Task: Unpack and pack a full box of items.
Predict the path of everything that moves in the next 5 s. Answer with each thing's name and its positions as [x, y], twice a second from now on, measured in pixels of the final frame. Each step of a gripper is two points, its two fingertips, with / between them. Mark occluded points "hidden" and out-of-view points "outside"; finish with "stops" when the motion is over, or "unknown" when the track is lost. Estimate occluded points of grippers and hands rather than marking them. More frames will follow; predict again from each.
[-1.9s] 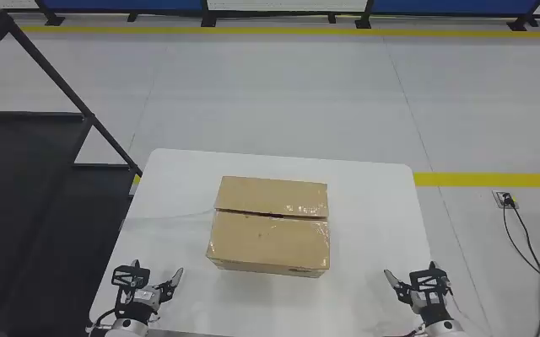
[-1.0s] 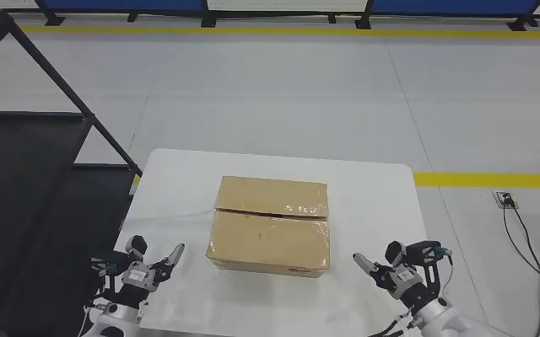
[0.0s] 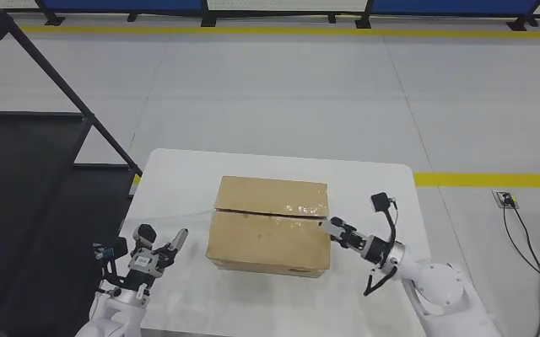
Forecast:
robot's left gripper: [144, 226]/[188, 231] [156, 224]/[200, 234] [181, 245]/[219, 274] [181, 245]/[219, 272] [181, 245]/[219, 272] [180, 245]/[219, 272] [183, 246]/[222, 276] [184, 251]/[222, 281] [162, 239]/[203, 262] [157, 241]/[198, 263] [172, 240]/[214, 269]
robot's right gripper: [321, 224]/[328, 225] [343, 271]/[330, 255] [327, 251]/[325, 252] [330, 230]/[323, 244] [320, 180]/[313, 206] [318, 156]/[311, 181] [322, 129]/[313, 159] [306, 134]/[313, 165] [271, 158]/[278, 185] [243, 185]/[263, 209] [233, 161]/[240, 192]

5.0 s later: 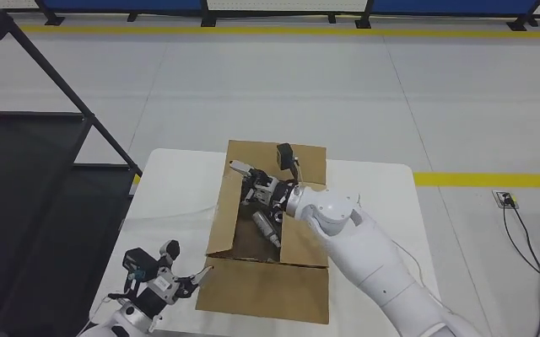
robot's left gripper: [172, 240]/[214, 269] [161, 226]/[206, 236] [127, 237]/[170, 236] [133, 242]/[175, 240] [103, 224]/[154, 227] [198, 214]/[242, 244] [241, 218]/[278, 241] [270, 240]/[297, 249] [290, 234]/[315, 244] [319, 222]/[350, 243] [341, 230]/[376, 245]
robot's right gripper: [233, 161]/[240, 192] [213, 164]/[215, 199] [270, 144]/[256, 176] [308, 141]/[284, 172] [324, 139]/[297, 169] [382, 151]/[344, 174] [414, 167]/[371, 188] [420, 165]/[373, 186] [448, 173]/[394, 190] [486, 180]/[423, 192] [519, 189]/[449, 196]

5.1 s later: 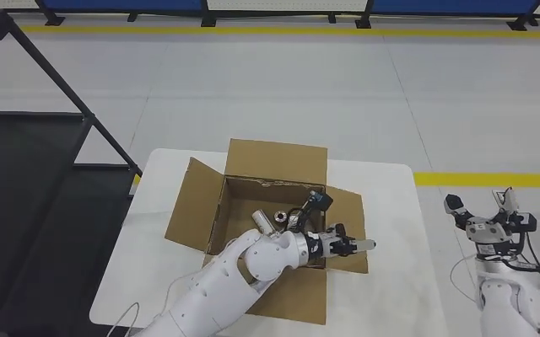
small spray can: [293, 225] hidden [293, 225] [293, 225] [293, 225] [293, 225] [291, 226] [325, 224] [366, 222] [402, 220] [402, 220]
robot's left gripper: [341, 232]/[377, 245] [342, 216]/[376, 228] [233, 199]/[249, 216] [137, 235]/[121, 249] [144, 232]/[127, 244] [144, 235]/[119, 248] [140, 237]/[114, 251] [144, 235]/[120, 247] [156, 234]/[136, 244] [166, 232]/[152, 242] [168, 231]/[155, 240]
robot's right gripper: [516, 188]/[447, 196] [503, 180]/[437, 190] [408, 169]/[368, 179] [288, 199]/[304, 201] [273, 212]/[304, 204] [270, 230]/[310, 208] [276, 230]/[305, 214] [289, 203]/[302, 198] [404, 178]/[418, 183] [401, 211]/[414, 215] [388, 205]/[428, 218]

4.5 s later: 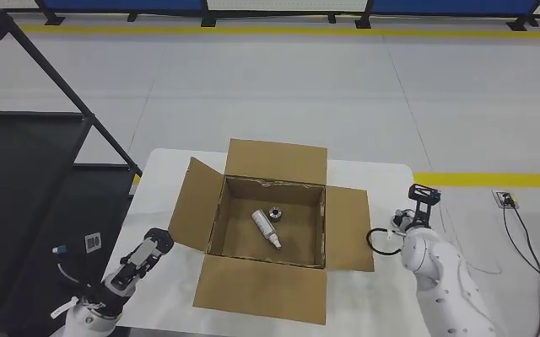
metal cylinder: [275, 215] [275, 215] [275, 215] hidden hidden hidden hidden [350, 190] [406, 243] [399, 249] [399, 249]
robot's left gripper: [166, 232]/[152, 242] [168, 231]/[155, 240] [160, 227]/[143, 236] [134, 233]/[108, 243] [129, 236]/[100, 246] [134, 235]/[107, 244] [137, 233]/[112, 241] [161, 230]/[143, 237] [173, 225]/[160, 232] stops
robot's right gripper: [401, 211]/[414, 215] [388, 205]/[428, 218] [324, 183]/[379, 180] [252, 212]/[295, 194] [255, 211]/[295, 202] [261, 213]/[290, 207] [264, 203]/[272, 201] [349, 184]/[360, 185] [407, 235]/[416, 239] [398, 241]/[409, 246] [400, 219]/[435, 239]

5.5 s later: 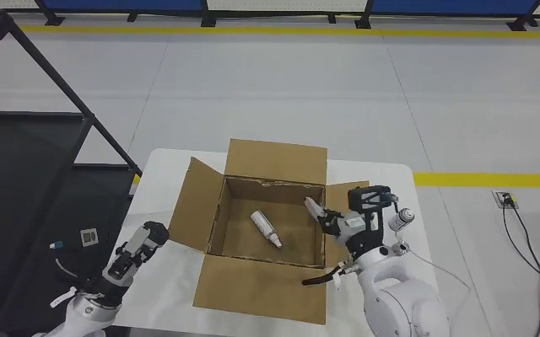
white bottle: [266, 229] [266, 229] [265, 229] [268, 220] [296, 211] [347, 223] [398, 235] [415, 240] [410, 240] stops
robot's left gripper: [161, 225]/[145, 229] [138, 231]/[113, 235] [138, 231]/[113, 235] [138, 231]/[113, 235] [138, 231]/[113, 235] [138, 231]/[113, 235] [138, 231]/[113, 235] [138, 231]/[113, 235] [138, 231]/[113, 235] [138, 231]/[113, 235] [134, 231]/[108, 234]
robot's right gripper: [303, 200]/[357, 191] [246, 227]/[286, 205] [254, 235]/[279, 220] [245, 214]/[253, 209] [333, 201]/[343, 199] [422, 232]/[430, 237] [414, 239]/[422, 243] [408, 239]/[416, 242] [399, 236]/[422, 247] [418, 219]/[442, 235] [361, 214]/[392, 220]

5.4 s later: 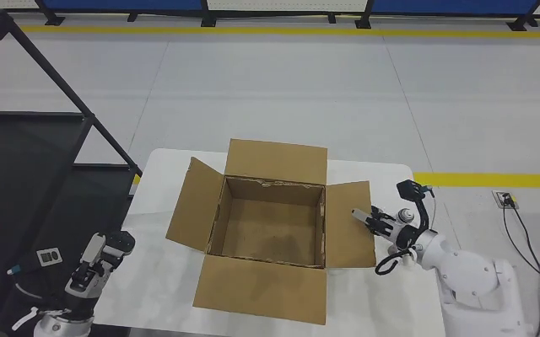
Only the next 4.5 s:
white bottle: [409, 241] [409, 241] [409, 241] [409, 241] [409, 241] [409, 241] [409, 241] [416, 238] [432, 232] [418, 210]
robot's left gripper: [127, 234]/[99, 237] [125, 235]/[97, 238] [123, 237]/[93, 241] [130, 234]/[102, 237] [142, 230]/[119, 232] [139, 233]/[114, 234] [138, 232]/[114, 234] [136, 232]/[112, 234] stops
robot's right gripper: [351, 210]/[366, 213] [340, 209]/[349, 210] [328, 205]/[344, 206] [390, 212]/[424, 223] [406, 228]/[443, 242] [396, 238]/[440, 248] [396, 236]/[432, 243] [398, 236]/[420, 241] [414, 233]/[423, 236] [431, 200]/[440, 203]

